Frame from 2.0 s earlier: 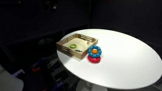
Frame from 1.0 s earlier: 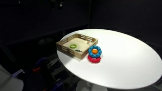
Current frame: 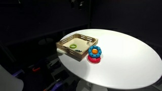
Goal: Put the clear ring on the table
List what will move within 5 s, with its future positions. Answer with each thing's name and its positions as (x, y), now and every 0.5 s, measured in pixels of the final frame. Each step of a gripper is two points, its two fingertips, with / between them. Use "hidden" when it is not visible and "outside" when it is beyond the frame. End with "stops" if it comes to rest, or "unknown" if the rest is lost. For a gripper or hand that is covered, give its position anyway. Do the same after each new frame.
gripper: (80, 9)/(74, 9) (86, 18)/(79, 17) (88, 23)/(81, 22) (88, 24)/(81, 22) (90, 28)/(83, 26) (91, 34)/(84, 32) (91, 38)/(85, 36) (91, 40)/(85, 38) (91, 42)/(85, 39) (91, 42)/(84, 40) (89, 43)/(85, 41)

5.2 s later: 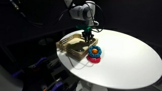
clear ring: (90, 43) (89, 40) (89, 36) (93, 37) (99, 38) (100, 43) (99, 46) (98, 49) stops
gripper: (88, 43)/(86, 42) (88, 41)/(86, 40) (87, 35)/(85, 35) (91, 35)/(89, 34) (97, 38)/(95, 37) (98, 43)/(96, 42) (97, 47)/(95, 46) (97, 48)/(93, 46) (98, 48)/(92, 44) (99, 43)/(92, 39) (96, 37)/(89, 34)

